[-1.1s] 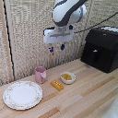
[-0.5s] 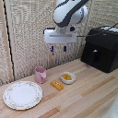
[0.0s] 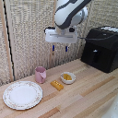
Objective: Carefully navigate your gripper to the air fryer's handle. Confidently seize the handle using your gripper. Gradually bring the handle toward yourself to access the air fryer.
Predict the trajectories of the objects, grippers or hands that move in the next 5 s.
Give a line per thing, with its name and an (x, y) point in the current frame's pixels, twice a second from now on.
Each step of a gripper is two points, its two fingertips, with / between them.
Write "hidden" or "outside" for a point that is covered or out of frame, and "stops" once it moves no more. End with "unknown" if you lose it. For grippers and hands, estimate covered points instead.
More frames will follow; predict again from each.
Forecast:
gripper: (66, 50)/(55, 49) (70, 51)/(60, 51) (75, 51)/(65, 51) (77, 50)/(68, 49) (82, 51)/(74, 49) (87, 53)/(79, 50) (92, 55)/(85, 52) (97, 55)/(89, 52) (102, 56)/(93, 54) (101, 57)/(92, 55) (98, 57)/(94, 56)

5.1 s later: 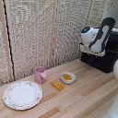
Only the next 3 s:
black air fryer basket with handle: (98, 57) (98, 57) (97, 58) (96, 58) (95, 59) (93, 60) (91, 60)
gripper: (98, 57)/(94, 56) (98, 58)/(94, 57) (97, 58)/(93, 58) (95, 59)/(92, 58) (92, 60)/(88, 59) (90, 61)/(86, 60) (87, 62)/(83, 60)

